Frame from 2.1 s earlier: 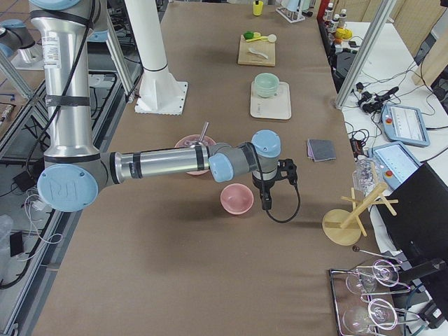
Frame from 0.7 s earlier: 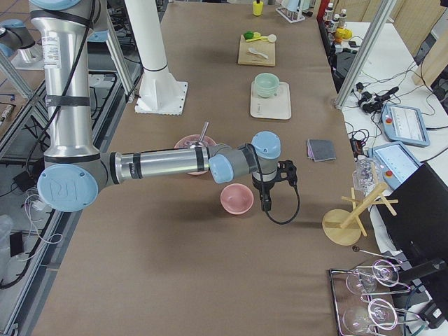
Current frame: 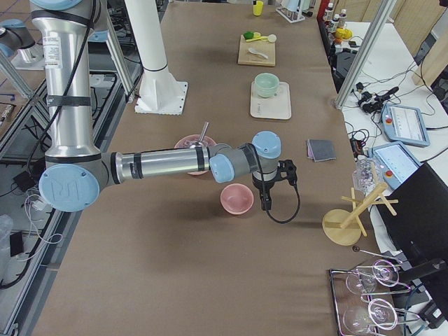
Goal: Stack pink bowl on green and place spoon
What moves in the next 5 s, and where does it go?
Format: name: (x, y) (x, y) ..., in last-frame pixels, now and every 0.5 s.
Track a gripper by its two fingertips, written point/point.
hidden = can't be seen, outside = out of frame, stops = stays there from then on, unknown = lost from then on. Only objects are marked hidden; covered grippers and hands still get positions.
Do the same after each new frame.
small pink bowl: (237, 199) (237, 199) (237, 199) (237, 199) (237, 199) (244, 186) (263, 146) (276, 103) (270, 83) (266, 72) (266, 77)
robot's left gripper: outside/(253, 4) (253, 0)/(252, 5) (254, 0)/(252, 5) outside/(253, 4) outside/(254, 4) (255, 2)/(254, 7) (263, 11)/(260, 16) (267, 24)/(263, 29) (267, 32)/(262, 37) (266, 36)/(262, 41) (266, 41)/(261, 46)
robot's right gripper: (260, 187)/(265, 207) (258, 185)/(263, 205) (250, 192)/(255, 212) (247, 200)/(253, 219) (241, 202)/(245, 217) (244, 204)/(244, 206) (270, 161)/(270, 161) (268, 102)/(268, 102) (263, 79)/(263, 80) stops

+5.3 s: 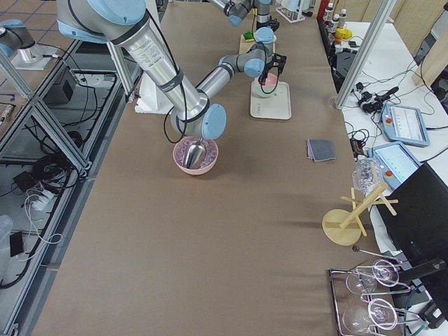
white spoon: hidden hidden (258, 53) (260, 58) (263, 65) (267, 73) (270, 76) (273, 78) stops
robot's left gripper: (263, 45)/(258, 50) (259, 51)/(255, 55) (258, 55)/(257, 56) (263, 58)/(262, 58) (269, 66)/(269, 67) (268, 74)/(268, 75) (272, 76)/(272, 77) (268, 62)/(266, 67) (264, 35)/(260, 41) (257, 14)/(255, 19) (251, 7)/(250, 12)
robot's right gripper: (265, 79)/(263, 84) (269, 76)/(265, 90) (268, 80)/(264, 95) (267, 89)/(264, 105) (271, 115)/(270, 133) (271, 131)/(272, 149) (272, 133)/(272, 151) (271, 141)/(272, 159) (274, 166)/(277, 186) (275, 199)/(280, 220) (269, 213)/(274, 236)

